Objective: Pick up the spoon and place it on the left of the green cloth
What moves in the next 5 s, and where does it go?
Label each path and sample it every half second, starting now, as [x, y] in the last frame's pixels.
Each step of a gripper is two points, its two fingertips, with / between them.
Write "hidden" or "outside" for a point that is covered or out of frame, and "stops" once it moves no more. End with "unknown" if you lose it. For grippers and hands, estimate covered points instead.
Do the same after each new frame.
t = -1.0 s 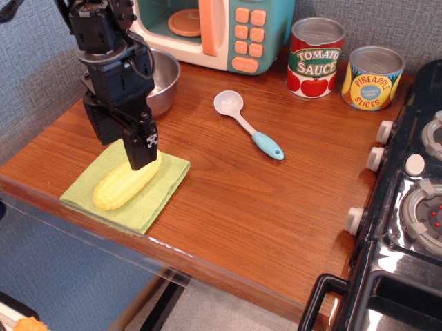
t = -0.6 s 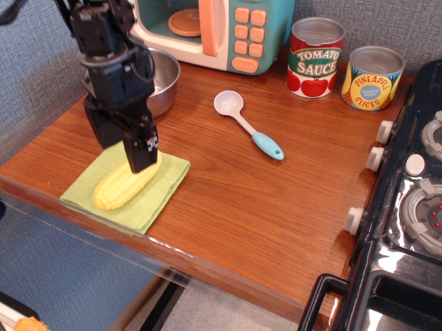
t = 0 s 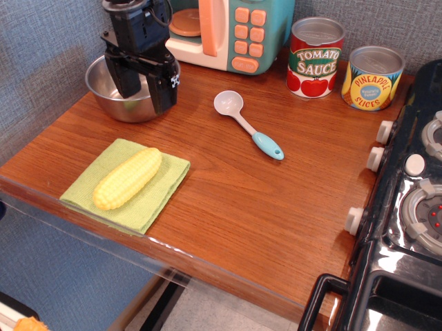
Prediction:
white spoon with blue handle: [248, 126] [248, 126] [247, 126] [241, 131] [229, 144] [219, 162] [220, 166] [221, 166] [226, 163] [224, 163] [211, 168]
black robot gripper: [128, 95]/[163, 111] [209, 111]/[250, 125] [253, 137]/[295, 151] [245, 142]/[285, 157] [231, 156]/[271, 172] [213, 160]/[260, 178] [195, 152]/[247, 168] [193, 187]/[244, 200] [217, 185]/[264, 188] [211, 179]/[233, 185] [190, 180]/[208, 188]

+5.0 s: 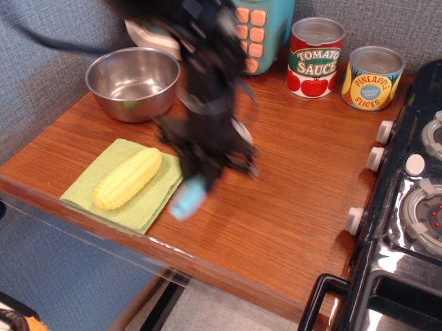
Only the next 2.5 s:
white spoon with blue handle: [211, 168] [94, 142] [52, 138] [45, 133] [60, 140] [74, 149]
black robot gripper: [190, 180]/[208, 188] [74, 157]/[92, 164] [33, 151]/[49, 158] [27, 146]/[42, 153] [28, 138]/[52, 148] [24, 129]/[60, 142]

